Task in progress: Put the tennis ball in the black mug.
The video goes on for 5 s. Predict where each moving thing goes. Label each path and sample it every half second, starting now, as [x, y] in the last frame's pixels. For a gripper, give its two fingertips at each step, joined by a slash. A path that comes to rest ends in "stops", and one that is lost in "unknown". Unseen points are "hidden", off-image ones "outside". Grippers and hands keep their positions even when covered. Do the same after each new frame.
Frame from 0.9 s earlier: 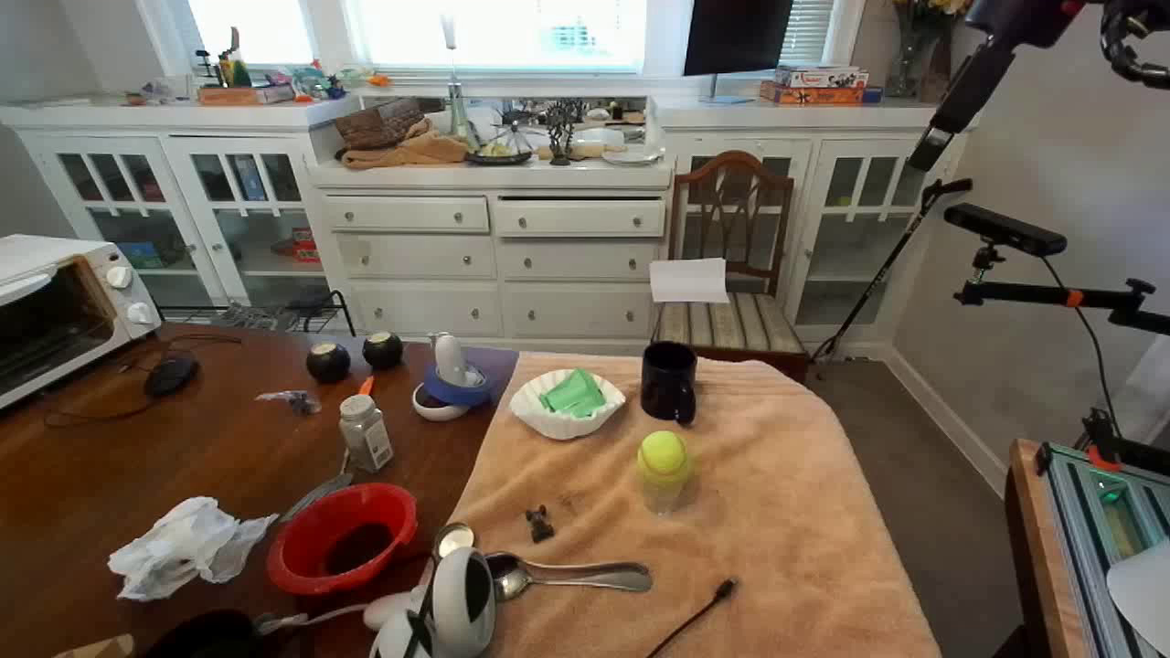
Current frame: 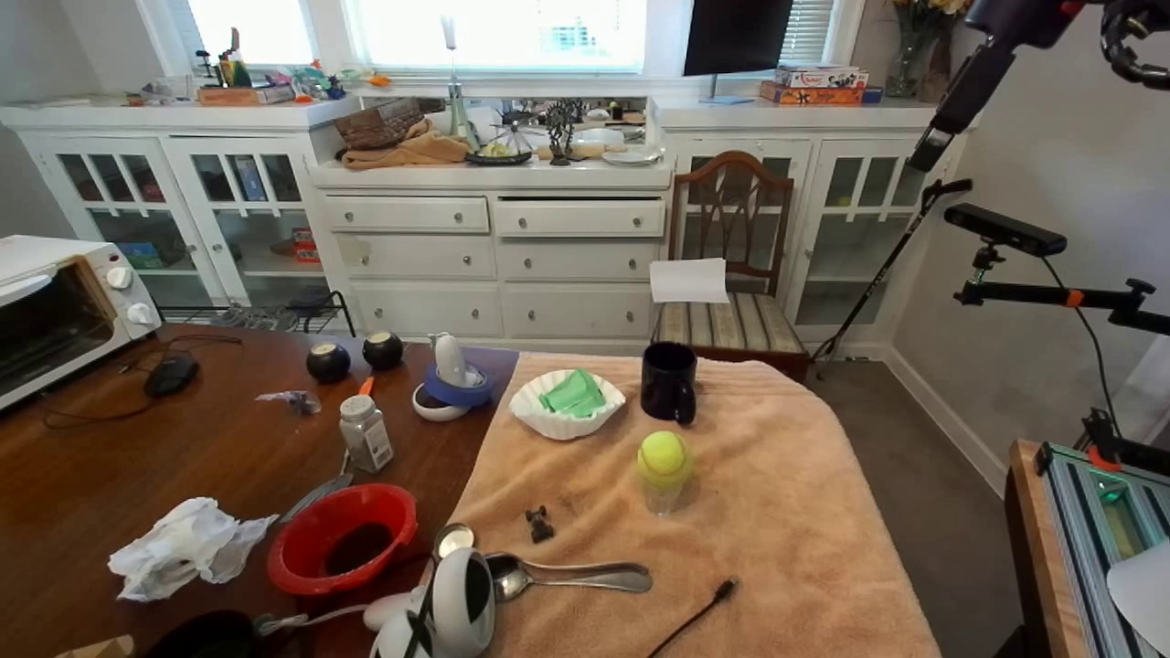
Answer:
gripper: [922, 153]/[916, 170] [891, 204]/[918, 236] [852, 272]/[896, 317] [840, 284]/[878, 332] [789, 357]/[819, 406] [729, 389]/[744, 442] [721, 396]/[737, 450] [708, 419]/[728, 476] [685, 427]/[705, 486] [668, 428]/[686, 487] [666, 441]/[678, 482]

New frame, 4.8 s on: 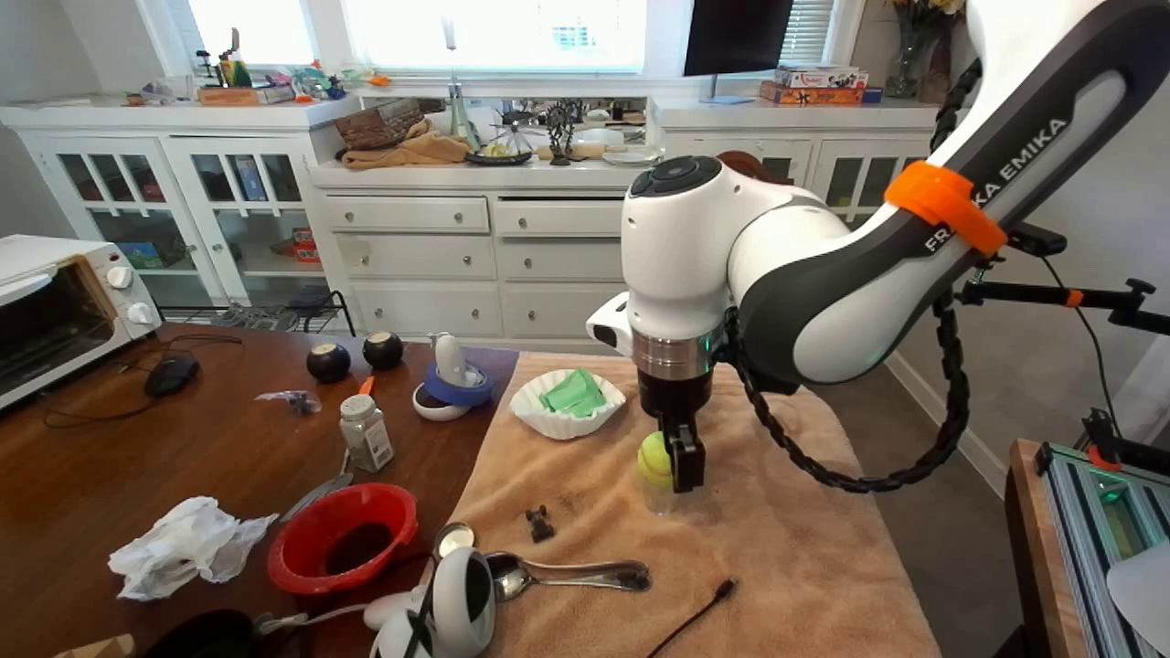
yellow tennis ball: [664, 457] [656, 424] [647, 391] [640, 356] [666, 341] [685, 339] [688, 338] [685, 338] [672, 340] [668, 358] [669, 380]
gripper: [666, 434]/[682, 486] [665, 438]/[677, 479] [656, 402]/[659, 443] [651, 345]/[638, 379] [682, 331]/[657, 357] [707, 333]/[676, 356] [709, 333]/[677, 356] [703, 334]/[672, 355] [691, 337]/[659, 356] [688, 330]/[650, 350] [694, 323]/[648, 349]

